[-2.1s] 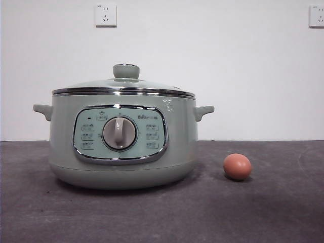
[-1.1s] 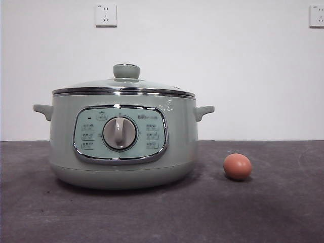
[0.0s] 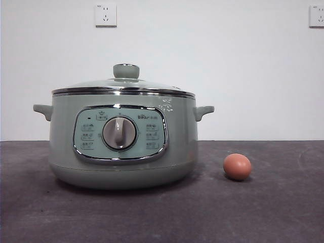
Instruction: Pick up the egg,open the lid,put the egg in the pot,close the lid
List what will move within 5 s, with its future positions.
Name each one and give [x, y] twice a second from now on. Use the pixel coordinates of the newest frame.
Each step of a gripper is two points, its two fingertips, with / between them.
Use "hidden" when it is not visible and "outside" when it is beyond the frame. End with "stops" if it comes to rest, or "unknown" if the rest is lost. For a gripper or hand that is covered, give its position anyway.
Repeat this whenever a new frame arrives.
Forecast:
brown egg: [237, 167] [237, 167] [237, 167] [237, 167] [238, 167] [261, 117] [297, 31] [304, 11] [304, 11] [298, 10] [251, 13]
glass pot lid with knob: [124, 84] [124, 84] [124, 84] [124, 84] [124, 84] [124, 84] [124, 84] [124, 84] [124, 84] [118, 72] [100, 21]
left gripper: outside outside outside outside outside outside [71, 47]/[103, 29] [112, 75]/[145, 62] [116, 76]/[139, 73] [110, 62]/[133, 59] [90, 2]/[113, 0]
right gripper: outside outside [231, 110]/[276, 120] [219, 148]/[260, 154] [223, 168]/[253, 169] [247, 116]/[274, 118] [282, 28]/[313, 33] [289, 6]/[321, 12] [288, 5]/[320, 12] [283, 4]/[315, 12] [237, 7]/[264, 19]

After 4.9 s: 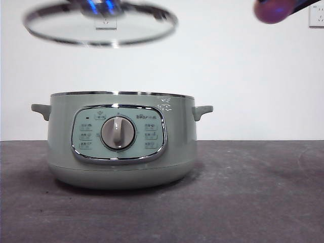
brown egg: [275, 7] [160, 36] hidden hidden hidden hidden hidden hidden hidden hidden hidden
glass pot lid with knob: [100, 21] hidden hidden hidden [83, 25] [103, 51] [122, 79] [124, 82] stops
left gripper: [90, 2]/[113, 0] outside outside outside [77, 0]/[101, 0] [97, 31]/[120, 31] [115, 65]/[138, 65] [115, 75]/[139, 73] [112, 77]/[138, 74] [106, 59]/[138, 48] [93, 28]/[129, 5]
right gripper: [260, 1]/[289, 13] [148, 34]/[170, 45] [118, 127]/[142, 132] [113, 140]/[140, 144] outside outside outside outside outside outside outside

